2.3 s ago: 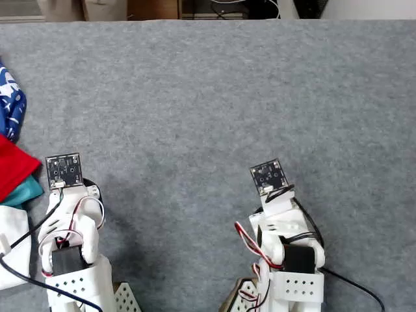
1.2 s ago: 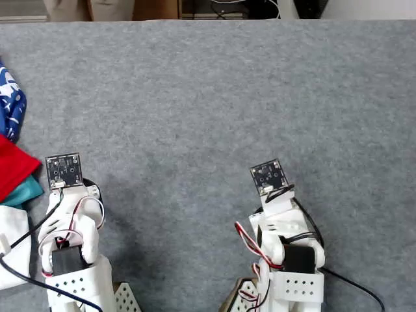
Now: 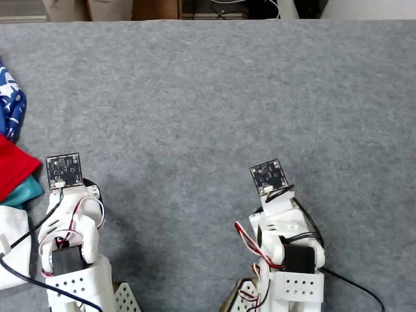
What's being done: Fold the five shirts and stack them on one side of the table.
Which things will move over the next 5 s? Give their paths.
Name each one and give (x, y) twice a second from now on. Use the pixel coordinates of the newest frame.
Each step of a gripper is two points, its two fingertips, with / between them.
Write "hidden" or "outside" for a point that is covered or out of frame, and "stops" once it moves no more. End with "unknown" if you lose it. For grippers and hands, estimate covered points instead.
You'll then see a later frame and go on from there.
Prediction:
left gripper: (83, 185)/(79, 185) (83, 185)/(79, 185) (83, 185)/(79, 185) (94, 196)/(90, 197) (105, 208)/(101, 208) outside outside outside outside outside (3, 203)/(0, 205)
right gripper: (261, 211)/(266, 209) (261, 211)/(266, 209) (261, 211)/(266, 209) (260, 211)/(265, 209) (259, 211)/(264, 209) (263, 190)/(269, 188) (268, 169)/(273, 168) (231, 135)/(255, 132) (195, 141)/(222, 131) (189, 145)/(214, 133) (190, 146)/(214, 133)

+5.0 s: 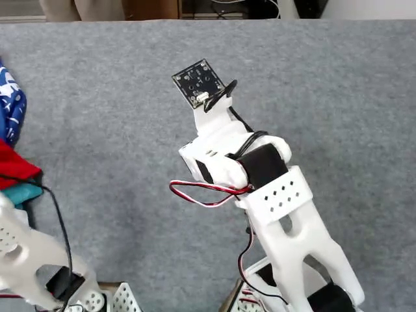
red shirt: (13, 166) (78, 175) (120, 182) (129, 185) (134, 187) (134, 187) (135, 185) (153, 173) (185, 162) (220, 159) (227, 161)
left gripper: (3, 203)/(0, 205) (102, 184)/(98, 184) (139, 174)/(131, 176) (83, 178)/(69, 187) (39, 196)/(22, 208) (29, 221)/(13, 231) (41, 220)/(23, 232) (59, 210)/(39, 223) (77, 207)/(52, 219) (65, 209)/(46, 222) (70, 212)/(47, 227)
right gripper: (190, 146)/(214, 133) (294, 138)/(320, 136) (327, 134)/(353, 135) (253, 135)/(276, 127) (179, 129)/(199, 116) (135, 122)/(148, 113) (140, 118)/(146, 114) (180, 88)/(185, 86) (269, 79)/(274, 79) (332, 115)/(336, 117) (309, 108)/(330, 109)

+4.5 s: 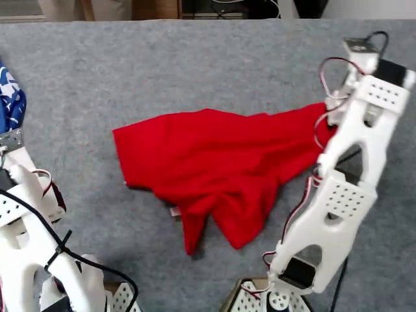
red shirt: (220, 159) (227, 161) (227, 161) (227, 161) (227, 161) (228, 161) (235, 158) (246, 153) (272, 157) (292, 162) (286, 165)
left gripper: (65, 209)/(46, 222) (70, 212)/(47, 227) (60, 218)/(42, 232) (54, 222)/(39, 235) (53, 222)/(38, 235) (53, 222)/(38, 235) (61, 218)/(48, 231) (77, 212)/(63, 226) (133, 190)/(108, 203) (187, 169)/(155, 179) (227, 144)/(204, 145)
right gripper: (332, 115)/(336, 117) (309, 108)/(330, 109) (183, 116)/(201, 106) (126, 133)/(143, 119) (125, 145)/(140, 131) (127, 145)/(134, 139) (174, 107)/(178, 105) (242, 66)/(247, 65) (328, 84)/(333, 86) (396, 102)/(401, 105) (376, 127)/(381, 130)

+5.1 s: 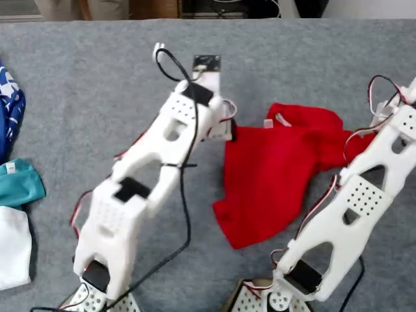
red shirt: (285, 165) (283, 165) (279, 165) (274, 164) (270, 149) (268, 123) (257, 143) (248, 158) (246, 136) (243, 132) (241, 132)
left gripper: (235, 138)/(213, 138) (240, 133)/(222, 135) (233, 133)/(225, 134) (224, 131)/(220, 131) (200, 109)/(194, 109) (152, 91)/(143, 90) (103, 102)/(89, 101) (111, 101)/(99, 99) (139, 75)/(132, 74) (140, 69)/(134, 69) (142, 70)/(136, 71)
right gripper: (372, 133)/(376, 135) (363, 131)/(367, 133) (359, 130)/(363, 133) (348, 122)/(353, 124) (353, 96)/(358, 96) (388, 67)/(394, 65) (411, 81)/(415, 77) (379, 70)/(383, 68) (338, 25)/(344, 25) (318, 18)/(324, 18) (300, 20)/(306, 20)

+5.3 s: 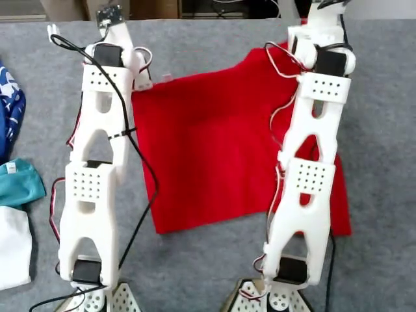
red shirt: (242, 140) (250, 156) (251, 165) (252, 172) stops
left gripper: (143, 89)/(138, 90) (159, 114)/(155, 114) (162, 148)/(157, 148) (157, 174)/(153, 172) (160, 179)/(156, 177) (166, 180)/(162, 178) (167, 180)/(162, 178) (167, 180)/(162, 178) (168, 178)/(163, 176) (169, 175)/(165, 174) (168, 165)/(163, 163)
right gripper: (295, 39)/(301, 39) (315, 69)/(320, 70) (344, 75)/(353, 79) (367, 88)/(387, 96) (340, 117)/(362, 123) (310, 165)/(330, 156) (301, 180)/(319, 168) (296, 188)/(312, 174) (298, 178)/(311, 166) (305, 156)/(312, 149) (313, 127)/(317, 124)

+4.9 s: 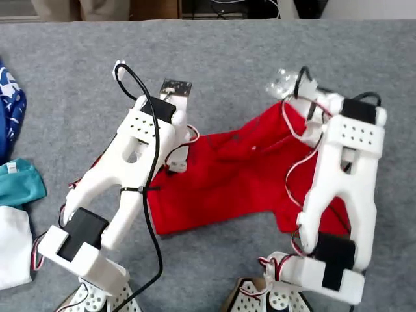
red shirt: (253, 172) (249, 157) (242, 138) (243, 140) (246, 153) (250, 163) (253, 166) (258, 172) (261, 175) stops
left gripper: (170, 173)/(166, 172) (161, 121)/(156, 120) (160, 80)/(154, 80) (159, 90)/(153, 91) (151, 116)/(145, 116) (148, 145)/(143, 144) (156, 171)/(151, 169) (160, 193)/(156, 190) (162, 209)/(157, 207) (159, 213)/(154, 210) (159, 213)/(154, 210)
right gripper: (310, 138)/(314, 135) (314, 79)/(319, 76) (304, 34)/(310, 32) (296, 37)/(301, 35) (301, 70)/(306, 67) (325, 97)/(329, 94) (339, 124)/(343, 121) (347, 166)/(351, 163) (356, 198)/(359, 195) (354, 205)/(358, 203) (355, 207)/(359, 204)

